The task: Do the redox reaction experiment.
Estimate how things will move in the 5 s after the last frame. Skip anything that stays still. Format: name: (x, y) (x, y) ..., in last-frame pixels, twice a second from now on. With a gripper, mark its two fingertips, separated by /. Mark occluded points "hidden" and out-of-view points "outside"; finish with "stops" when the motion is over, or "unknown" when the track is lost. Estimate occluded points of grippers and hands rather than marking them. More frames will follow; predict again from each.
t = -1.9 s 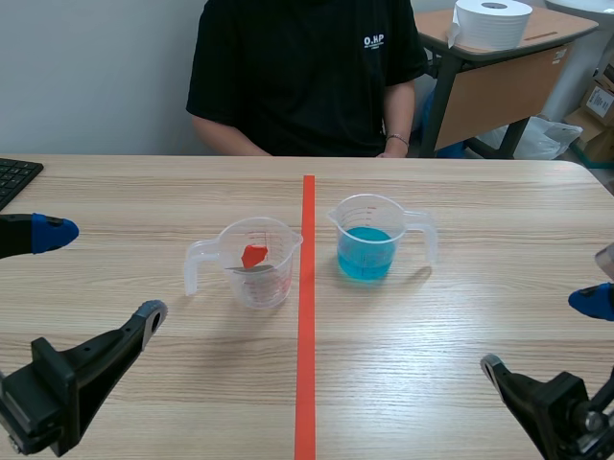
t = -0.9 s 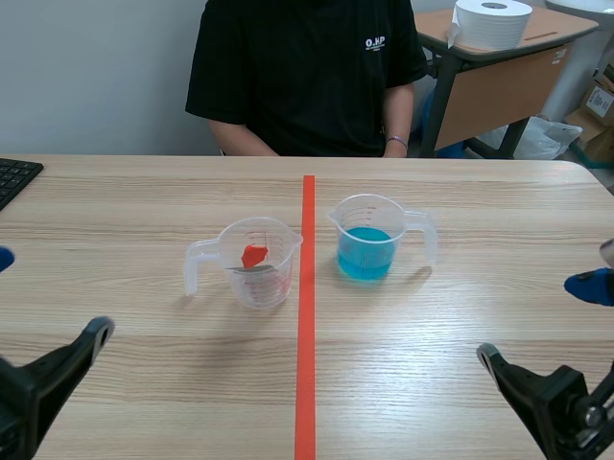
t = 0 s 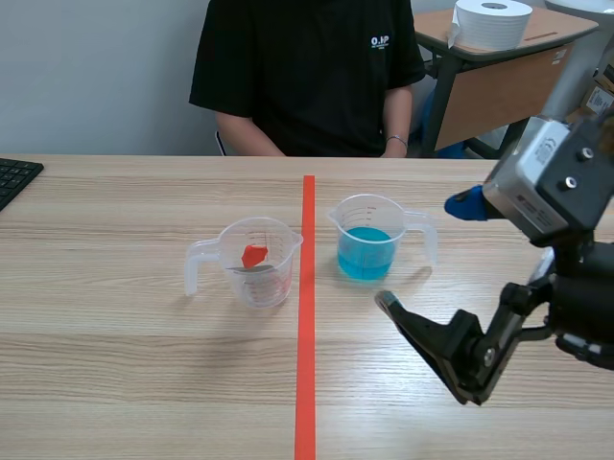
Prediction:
metal plate with red clip: (253, 271) (253, 271) (254, 270) (254, 269) (259, 249) (266, 223) (272, 197) (322, 165) (372, 133) (402, 113) (401, 114)
robot's right gripper: (385, 299)/(446, 215) (315, 289)/(358, 197) (265, 283)/(300, 195) (247, 263)/(274, 192) (257, 236)/(265, 215) (263, 212)/(263, 210) (277, 144)/(278, 142) (328, 53)/(330, 51) (400, 37)/(402, 36) (417, 32)/(418, 31) (417, 32)/(418, 31)

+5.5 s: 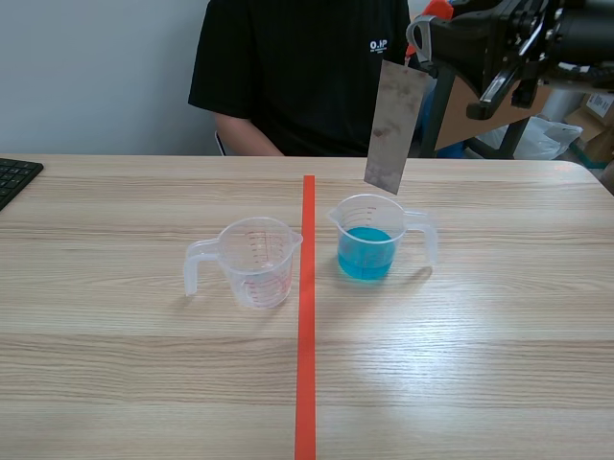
metal plate with red clip: (400, 114) (400, 114) (399, 114) (400, 114) (400, 114) (400, 114) (400, 114) (400, 114) (400, 114) (399, 115) (390, 139)
robot's left gripper: outside (7, 273)/(7, 273) (191, 182)/(191, 182) (277, 167)/(277, 167) (324, 166)/(324, 166) (339, 180)/(339, 180) (342, 173)/(342, 173) (343, 173)/(343, 173) (297, 168)/(297, 168) (108, 237)/(108, 237) outside
robot's right gripper: (417, 32)/(418, 31) (417, 32)/(418, 31) (417, 32)/(418, 31) (417, 32)/(418, 31) (417, 32)/(418, 31) (417, 32)/(418, 31) (417, 32)/(418, 31) (417, 32)/(418, 31) (417, 32)/(418, 31) (417, 34)/(418, 33) (409, 63)/(411, 62)

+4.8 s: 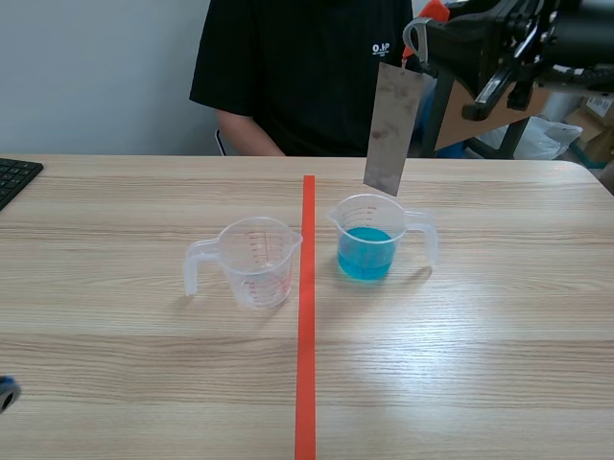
metal plate with red clip: (397, 116) (380, 174) (373, 197) (369, 210) (369, 210) (369, 210) (383, 182) (397, 143) (403, 119) (403, 114) (404, 114)
robot's left gripper: (9, 375)/(9, 375) outside outside outside outside outside outside outside outside outside (2, 405)/(2, 405)
robot's right gripper: (414, 35)/(416, 33) (392, 112)/(394, 111) (370, 160)/(371, 159) (370, 160)/(371, 159) (370, 160)/(371, 159) (370, 160)/(371, 159) (389, 124)/(391, 123) (414, 69)/(416, 67) (422, 31)/(424, 29) stops

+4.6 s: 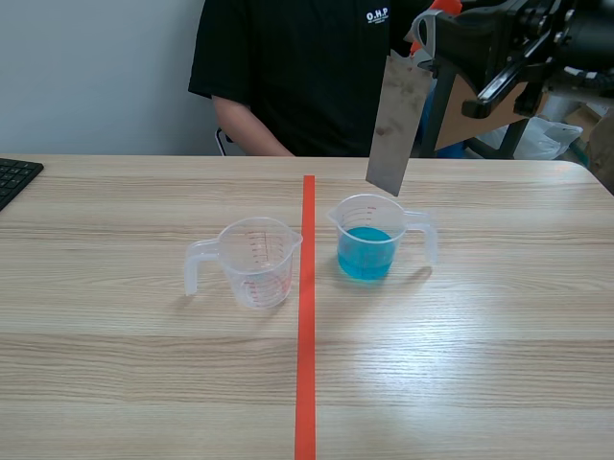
metal plate with red clip: (404, 113) (404, 114) (404, 115) (408, 115) (398, 119) (389, 119) (394, 117) (399, 120) stops
robot's left gripper: outside (31, 367)/(31, 367) (182, 232)/(182, 232) (268, 197)/(268, 197) (312, 187)/(312, 187) (321, 186)/(321, 186) (326, 194)/(326, 194) (319, 180)/(319, 180) stops
robot's right gripper: (422, 27)/(424, 26) (422, 28)/(424, 27) (422, 30)/(424, 29) (424, 32)/(426, 31) (411, 35)/(413, 33) (408, 32)/(410, 31) (412, 31)/(413, 29) (419, 34)/(420, 32) stops

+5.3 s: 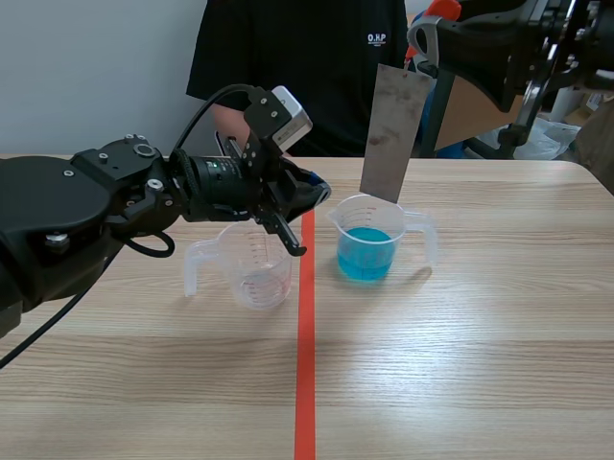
metal plate with red clip: (400, 121) (400, 121) (400, 121) (399, 126) (393, 137) (385, 156) (381, 176) (376, 191) (371, 205) stops
robot's left gripper: (323, 186)/(323, 186) (308, 184)/(308, 184) (131, 240)/(131, 240) outside outside outside outside outside stops
robot's right gripper: (419, 34)/(420, 32) (419, 34)/(420, 32) (419, 35)/(420, 33) (415, 41)/(416, 38) (411, 61)/(412, 59) (394, 90)/(395, 88) (386, 127)/(387, 126) (372, 158)/(373, 156) stops

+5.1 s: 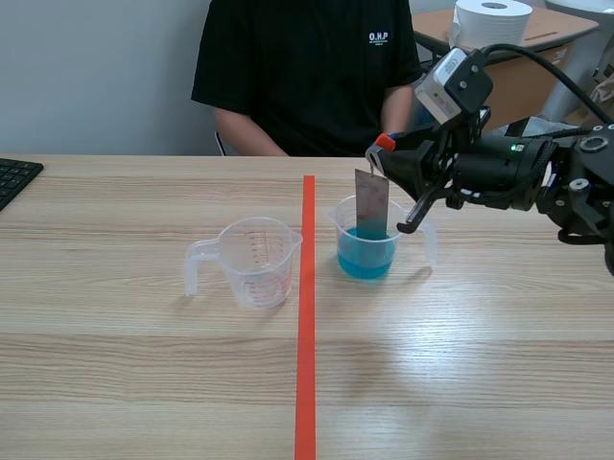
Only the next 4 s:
metal plate with red clip: (373, 205) (387, 185) (395, 148) (396, 120) (398, 109) stops
robot's left gripper: outside outside outside outside outside outside outside (147, 224)/(147, 224) (272, 182)/(272, 182)
robot's right gripper: (372, 155)/(374, 154) (397, 130)/(398, 128) (409, 87)/(410, 85) (411, 45)/(413, 43) (417, 26)/(418, 24) stops

